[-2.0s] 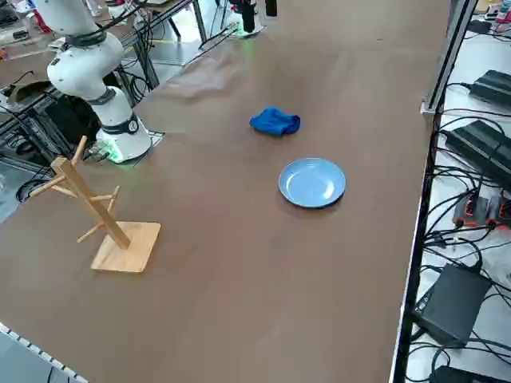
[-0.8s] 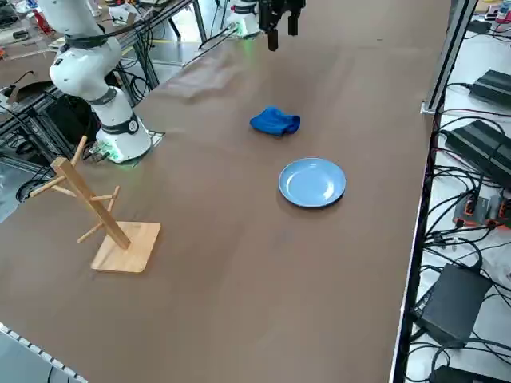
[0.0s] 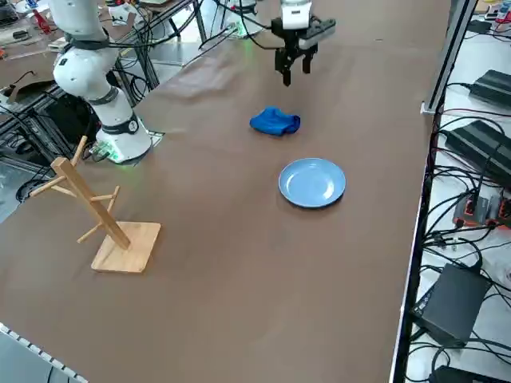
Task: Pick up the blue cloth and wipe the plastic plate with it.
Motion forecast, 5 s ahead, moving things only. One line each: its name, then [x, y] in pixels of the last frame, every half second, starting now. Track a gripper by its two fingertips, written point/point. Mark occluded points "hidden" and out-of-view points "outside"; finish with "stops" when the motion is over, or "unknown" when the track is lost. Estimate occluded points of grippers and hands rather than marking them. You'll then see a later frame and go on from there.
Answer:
blue cloth: [275, 121] [275, 121] [275, 121] [275, 121] [275, 122] [275, 122] [275, 122] [276, 122] [277, 122] [282, 120] [290, 116]
gripper: [287, 84]/[307, 72] [286, 105]/[305, 93] [283, 116]/[301, 105] [281, 121]/[299, 111] [279, 118]/[296, 108] [272, 123]/[289, 113] [270, 125]/[287, 116] [274, 125]/[284, 119] [278, 122]/[281, 121] [281, 124]/[283, 123] [289, 117]/[291, 116]

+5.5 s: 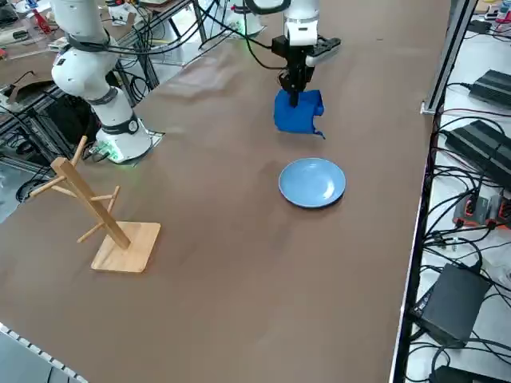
blue cloth: [298, 113] [301, 117] [301, 133] [302, 150] [305, 167] [309, 183] [308, 187] [304, 187] [303, 186] [310, 182] [318, 178]
gripper: [295, 105]/[297, 104] [298, 110]/[300, 108] [294, 125]/[296, 123] [298, 141]/[299, 139] [300, 168]/[302, 166] [309, 184]/[310, 183] [302, 194]/[304, 192] [297, 194]/[299, 192] [298, 182]/[299, 181] [303, 173]/[305, 172] [316, 177]/[318, 175]

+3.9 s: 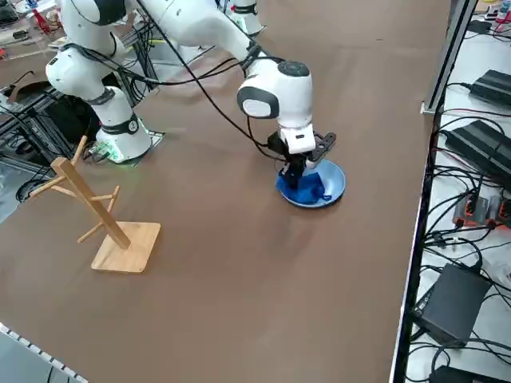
blue cloth: [301, 187] [308, 183] [316, 179] [316, 179] [309, 182] [302, 186] [307, 181] [313, 176] [314, 179] [310, 190] [306, 186]
gripper: [296, 187]/[298, 185] [302, 173]/[304, 171] [313, 176]/[314, 174] [319, 184]/[320, 182] [312, 197]/[314, 195] [299, 189]/[300, 187] [299, 171]/[300, 169] [307, 173]/[309, 171] [315, 180]/[316, 179] [308, 198]/[309, 196] [304, 195]/[305, 193]

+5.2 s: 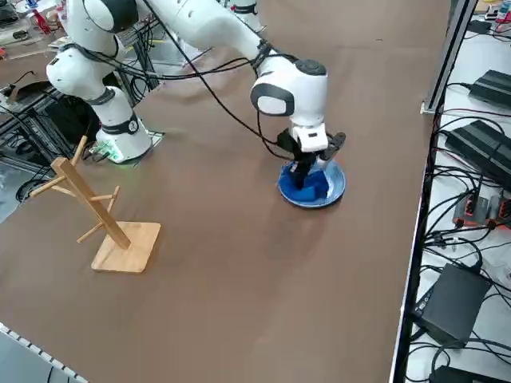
blue cloth: [303, 184] [311, 185] [319, 186] [322, 187] [314, 187] [312, 180] [312, 171] [318, 181] [319, 188] [315, 186] [313, 181]
gripper: [301, 186]/[302, 185] [303, 174]/[305, 172] [319, 180]/[321, 178] [322, 192]/[324, 190] [315, 192]/[316, 190] [307, 177]/[309, 176] [310, 174]/[312, 172] [320, 184]/[322, 182] [317, 192]/[318, 190] [309, 189]/[310, 187] [306, 181]/[307, 180]

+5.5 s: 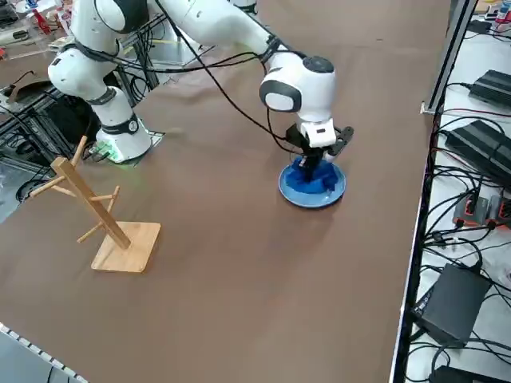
blue cloth: [311, 176] [314, 181] [317, 186] [312, 183] [308, 178] [313, 179] [319, 180] [321, 158] [319, 133] [304, 124] [290, 115]
gripper: [310, 179]/[312, 177] [324, 184]/[325, 182] [322, 192]/[324, 190] [305, 186]/[306, 184] [305, 177]/[306, 176] [319, 180]/[320, 178] [319, 183]/[320, 181] [320, 158]/[322, 156] [322, 123]/[323, 121] [312, 102]/[314, 100] [293, 98]/[294, 97]

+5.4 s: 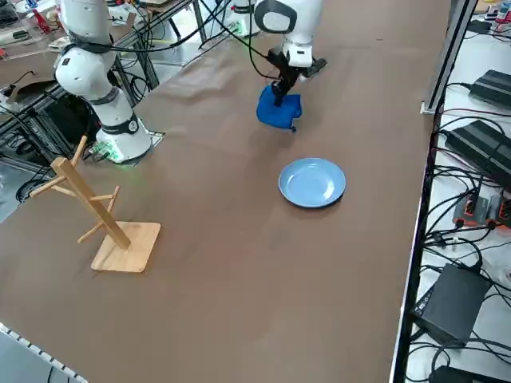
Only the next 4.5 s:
blue cloth: [279, 109] [269, 120] [270, 122] stops
gripper: [278, 105]/[279, 103] [269, 119]/[270, 118] [269, 122]/[276, 117] [278, 116]/[292, 104] [295, 130]/[309, 116] [296, 142]/[309, 125] [280, 100]/[297, 83] [264, 70]/[284, 53] [261, 56]/[280, 40] [255, 39]/[275, 24]

